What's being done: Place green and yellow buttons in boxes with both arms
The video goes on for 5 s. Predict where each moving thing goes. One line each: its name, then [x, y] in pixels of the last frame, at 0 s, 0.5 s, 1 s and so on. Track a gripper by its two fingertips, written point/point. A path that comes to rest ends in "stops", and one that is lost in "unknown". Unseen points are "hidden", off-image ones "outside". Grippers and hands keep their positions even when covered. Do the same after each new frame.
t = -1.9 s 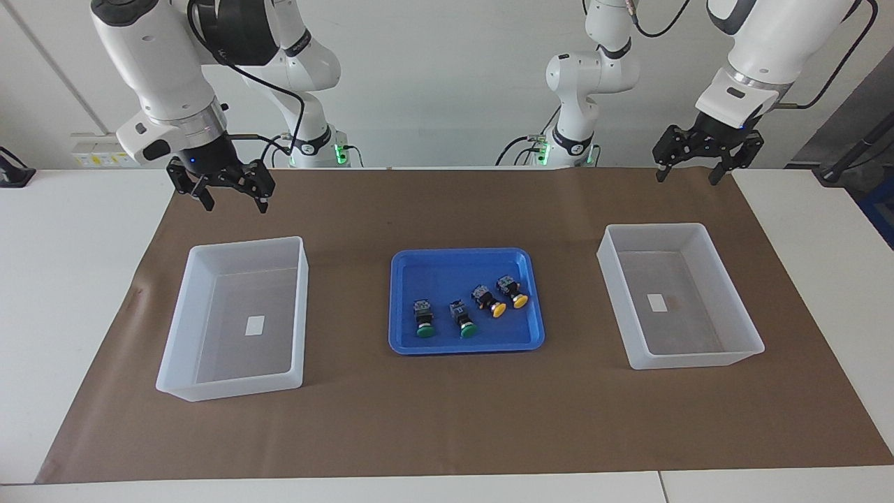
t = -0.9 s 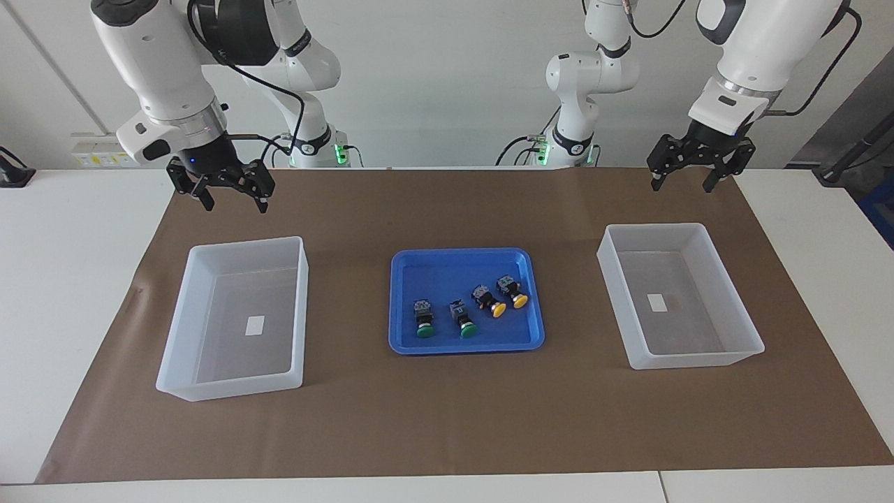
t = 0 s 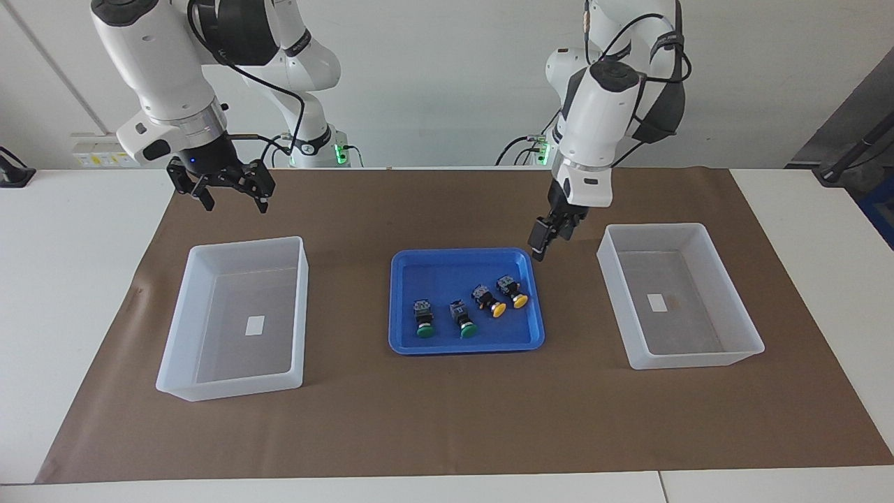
green push button: [423, 319] [423, 319] [423, 319] [423, 319] [423, 319] [423, 319] [423, 319] [423, 319] [420, 319] [420, 318] [372, 312]
yellow push button: [513, 292] [513, 292] [513, 292] [513, 292] [513, 292] [515, 290] [555, 262] [641, 267] [663, 275] [666, 282] [653, 286]
robot's left gripper: [542, 257]/[568, 239] [513, 283]/[535, 263] [498, 290]/[519, 270] [493, 295]/[511, 278] [498, 293]/[508, 284] [500, 293]/[510, 284] [539, 260]/[551, 251] [627, 260]/[640, 253] [668, 271]/[683, 266] [655, 274]/[672, 269] [655, 271]/[688, 262]
robot's right gripper: [212, 207]/[262, 209] [212, 207]/[262, 209] [211, 209]/[261, 211] [243, 238]/[293, 239] [310, 281]/[357, 282] [353, 291]/[397, 290] [377, 298]/[419, 295] [397, 310]/[437, 305] [401, 315]/[434, 311] [412, 316]/[429, 313] [365, 308]/[385, 307]

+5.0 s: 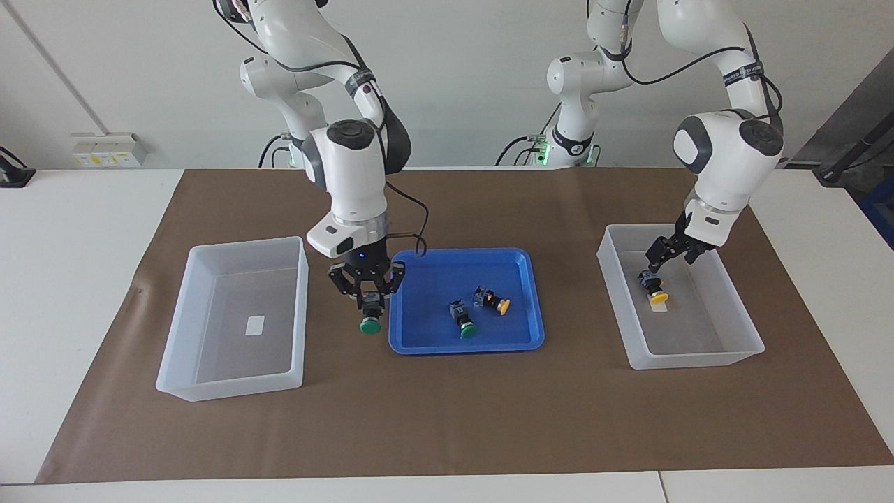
green push button: [370, 312] [276, 301] [230, 309] [227, 337] [214, 355] [217, 363] [229, 365] stops
yellow push button: [492, 300] [492, 300] [492, 300] [492, 300] [492, 300] [497, 298] [522, 285] [590, 273] [683, 286] stops
robot's left gripper: [656, 271]/[689, 262] [597, 279]/[628, 265] [519, 287]/[542, 267] [483, 303]/[502, 280] [476, 303]/[494, 280] [480, 299]/[488, 290] [504, 284]/[512, 276] [567, 266]/[576, 258] [662, 277]/[672, 271] stops
robot's right gripper: [361, 307]/[380, 307] [264, 294]/[285, 294] [220, 302]/[241, 301] [223, 334]/[243, 333] [206, 349]/[226, 349] [209, 357]/[230, 356] [191, 353]/[239, 352] [203, 303]/[255, 300] [291, 290]/[338, 286] [378, 302]/[421, 297] [425, 305]/[465, 297]

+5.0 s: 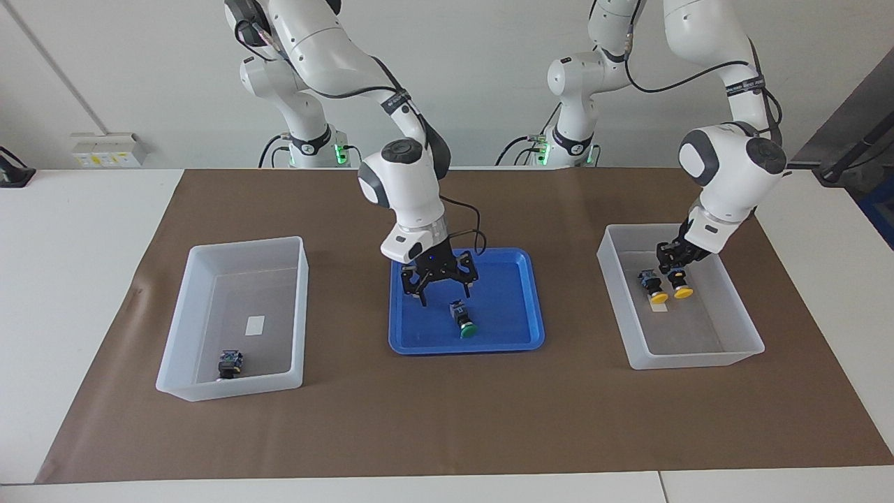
green push button: [462, 319] [460, 320] [454, 324] [377, 310] [303, 303] [251, 310] [249, 340] [237, 360] [236, 365] [249, 364] [254, 363]
robot's left gripper: [665, 272]/[679, 270] [667, 271]/[703, 266] [658, 252]/[701, 252] [656, 211]/[703, 213] [665, 184]/[713, 186] stops
robot's right gripper: [427, 305]/[467, 297] [445, 314]/[476, 308] [452, 321]/[465, 319] [371, 309]/[386, 309] [300, 299]/[316, 300] [242, 306]/[258, 304] [242, 336]/[258, 334] [231, 358]/[247, 356] [230, 363]/[251, 361] [215, 362]/[260, 357] [203, 312]/[252, 311]

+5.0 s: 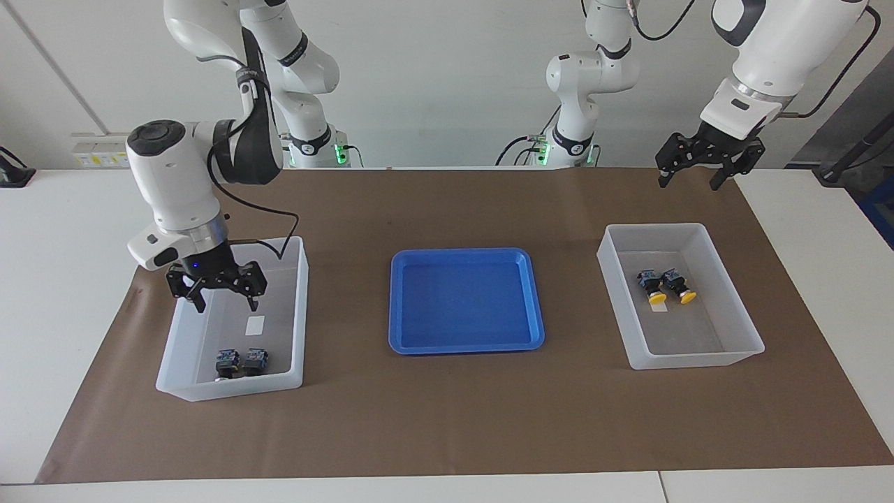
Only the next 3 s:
robot's right gripper: [204, 309]/[253, 308] [242, 235]/[292, 236] [237, 210]/[289, 211] [226, 201]/[279, 203] [209, 190]/[261, 194] stops

